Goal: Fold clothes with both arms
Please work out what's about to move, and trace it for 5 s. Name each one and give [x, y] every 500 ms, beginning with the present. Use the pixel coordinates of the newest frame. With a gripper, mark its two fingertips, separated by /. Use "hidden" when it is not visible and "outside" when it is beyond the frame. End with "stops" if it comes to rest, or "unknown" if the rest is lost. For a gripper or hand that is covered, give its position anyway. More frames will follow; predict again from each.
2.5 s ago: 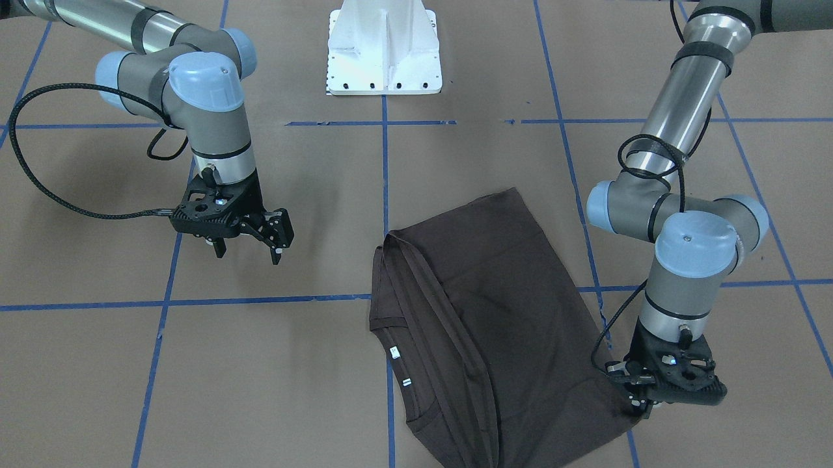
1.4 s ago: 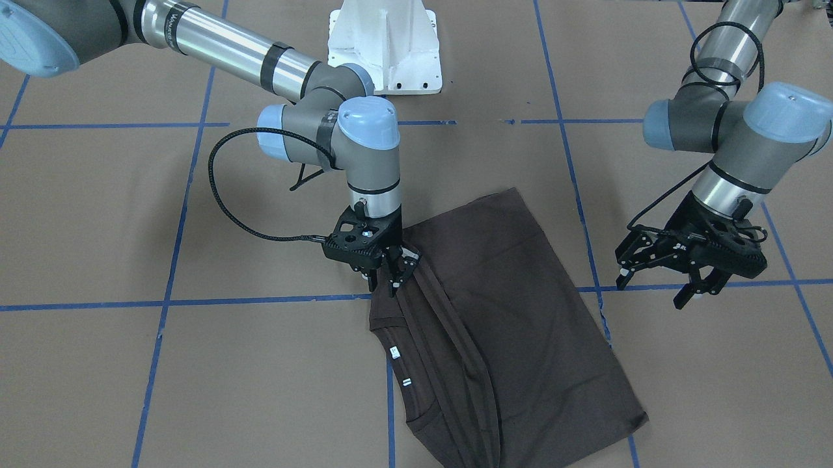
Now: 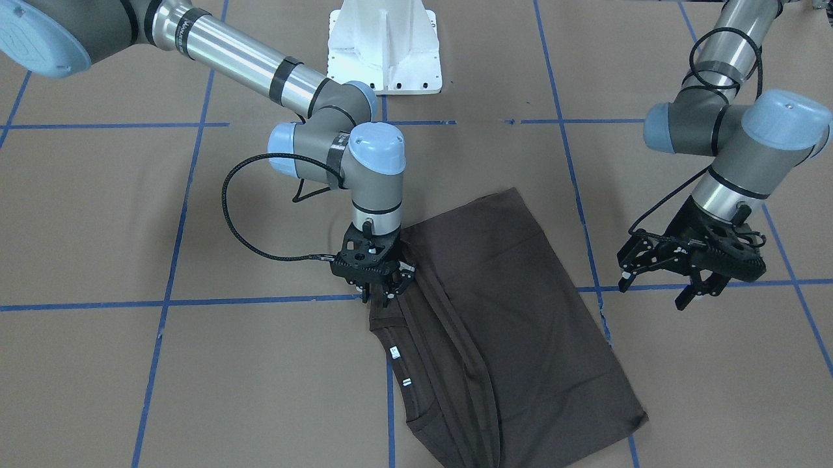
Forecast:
dark brown T-shirt: [498, 337] [498, 337] [470, 325] [438, 312] [392, 281] [369, 264] [365, 260] [360, 255] stops
robot's left gripper: [674, 306]/[622, 290] [674, 307]/[622, 290] [672, 307]/[620, 291] [662, 304]/[611, 287] [628, 291]/[580, 274] [586, 261]/[542, 245] [583, 238]/[541, 223] [563, 225]/[522, 211] stops
robot's right gripper: [384, 304]/[366, 300] [384, 303]/[368, 299] [377, 300]/[377, 300] [338, 262]/[337, 261] [304, 205]/[303, 205] [277, 177]/[276, 177] [300, 158]/[273, 159] [337, 140]/[299, 143] [332, 145]/[313, 149] [328, 143]/[314, 147] [320, 148]/[319, 149]

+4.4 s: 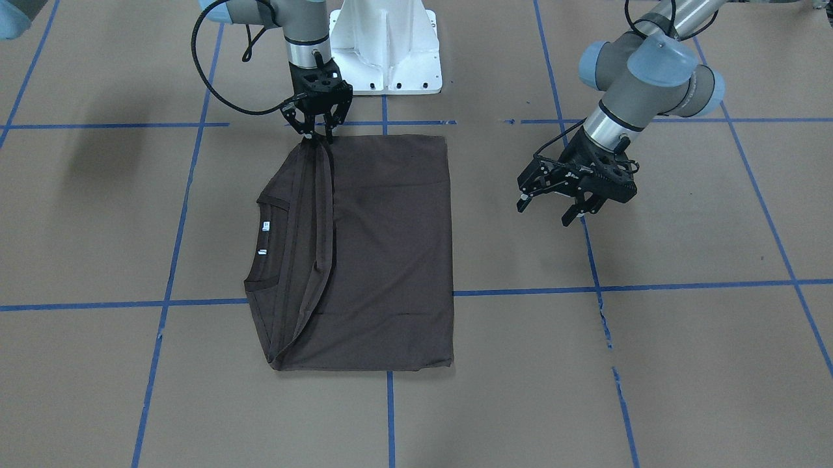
robot's left gripper: [561, 224]/[520, 210] [561, 224]/[520, 211] [562, 224]/[521, 211] [561, 224]/[520, 211] [561, 224]/[520, 211] [536, 207]/[497, 192] [474, 160]/[443, 154] [452, 148]/[435, 147] [448, 141]/[430, 140] [444, 137]/[427, 137] [440, 139]/[422, 138]
robot's right gripper: [330, 143]/[314, 147] [320, 147]/[320, 147] [310, 150]/[310, 150] [302, 141]/[301, 141] [314, 131]/[299, 131] [319, 117]/[277, 124] [286, 122]/[246, 131] stops

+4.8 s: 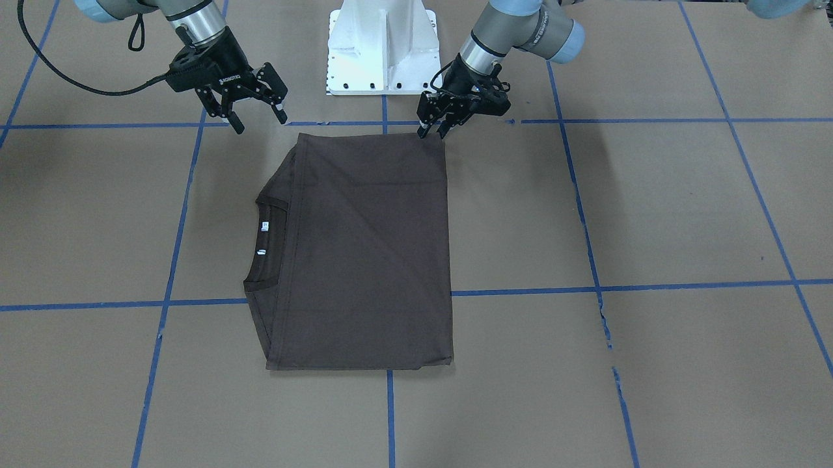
robot's right gripper: [284, 124]/[244, 133] [283, 124]/[244, 133] [283, 124]/[243, 133] [279, 135]/[241, 140] [302, 148]/[272, 141] [317, 150]/[288, 140] [314, 157]/[289, 147] [314, 159]/[289, 149] [314, 159]/[289, 149] [312, 159]/[289, 150] [302, 158]/[299, 157]

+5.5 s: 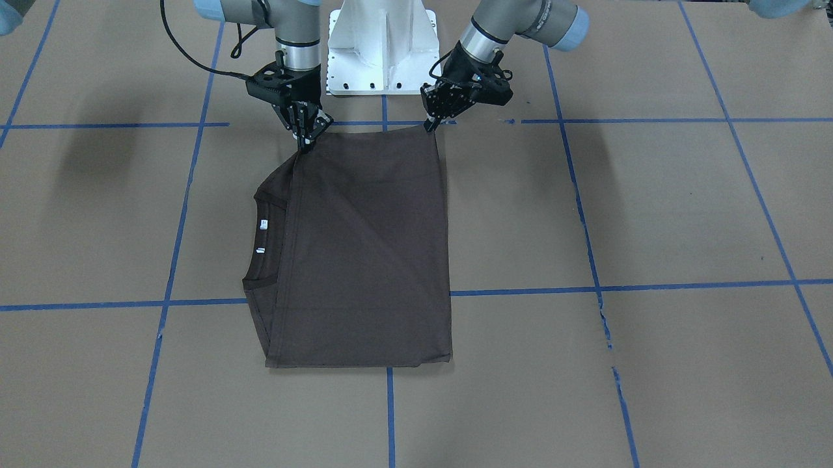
dark brown T-shirt: [357, 251] [379, 194] [385, 186] [388, 184] [389, 194] [389, 208] stops
robot's left gripper: [428, 131]/[428, 131] [435, 60]/[435, 60] [447, 43]/[446, 42] [451, 81]/[450, 81] [457, 119]/[456, 119] [466, 168]/[465, 168] [478, 197]/[477, 197] [479, 216]/[478, 217] [491, 220]/[471, 221] [517, 215]/[472, 210] [519, 215]/[474, 210]
robot's right gripper: [305, 153]/[303, 152] [318, 106]/[316, 105] [315, 78]/[313, 78] [324, 117]/[322, 116] [329, 158]/[327, 157] [329, 190]/[327, 190] [336, 212]/[334, 211] [328, 222]/[325, 221] [336, 231]/[309, 222] [363, 209]/[319, 200] [370, 193]/[326, 192]

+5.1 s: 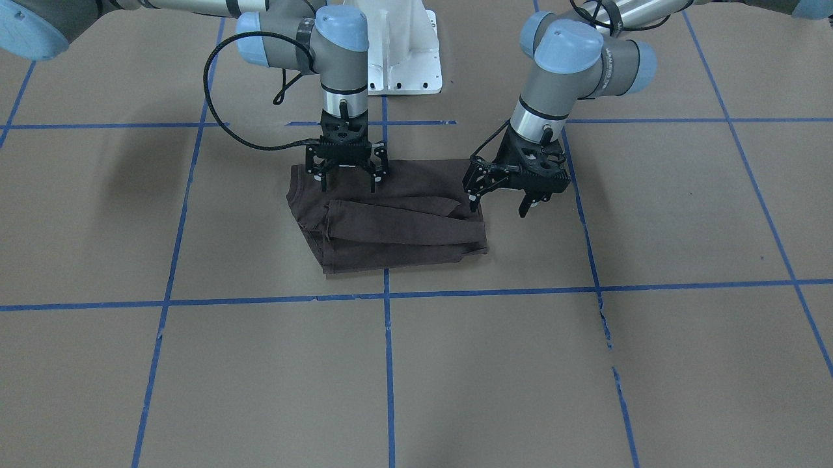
robot's left gripper: [519, 215]/[474, 210] [520, 215]/[475, 210] [520, 215]/[475, 210] [520, 214]/[475, 209] [520, 212]/[475, 207] [499, 198]/[456, 193] [473, 181]/[432, 178] [473, 192]/[432, 191] [477, 224]/[435, 226] [500, 271]/[455, 275] [527, 275]/[479, 274]
robot's right gripper: [370, 192]/[326, 191] [366, 190]/[323, 191] [359, 204]/[315, 204] [336, 239]/[289, 238] [313, 311]/[262, 305] [309, 319]/[256, 314] [305, 309]/[252, 305] [305, 307]/[252, 303] [304, 306]/[251, 303] [314, 298]/[262, 295] [355, 255]/[305, 256]

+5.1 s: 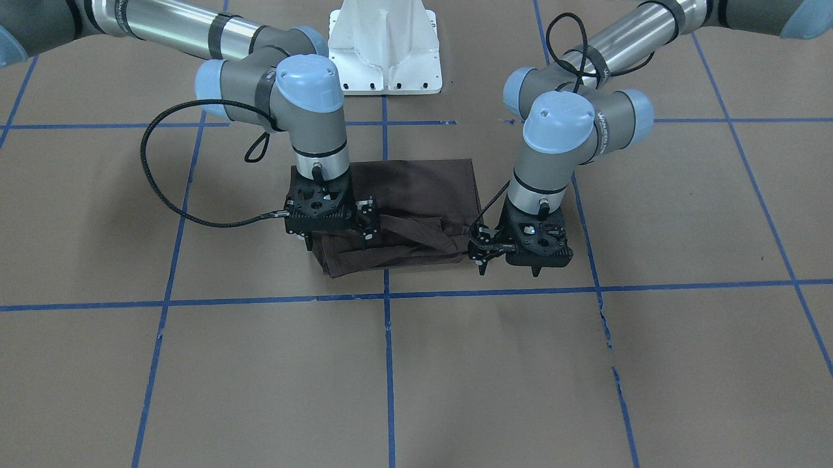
robot's left gripper: [531, 274]/[483, 272] [537, 271]/[490, 269] [539, 271]/[491, 269] [540, 271]/[493, 269] [541, 271]/[493, 269] [541, 271]/[494, 268] [535, 264]/[487, 261] [494, 241]/[452, 240] [474, 226]/[436, 226] [458, 210]/[421, 208] [460, 210]/[423, 210]
robot's right gripper: [360, 249]/[310, 250] [370, 218]/[324, 219] [373, 196]/[328, 197] [368, 199]/[324, 201] [352, 218]/[308, 220] [320, 265]/[271, 264] [326, 288]/[275, 290] stops

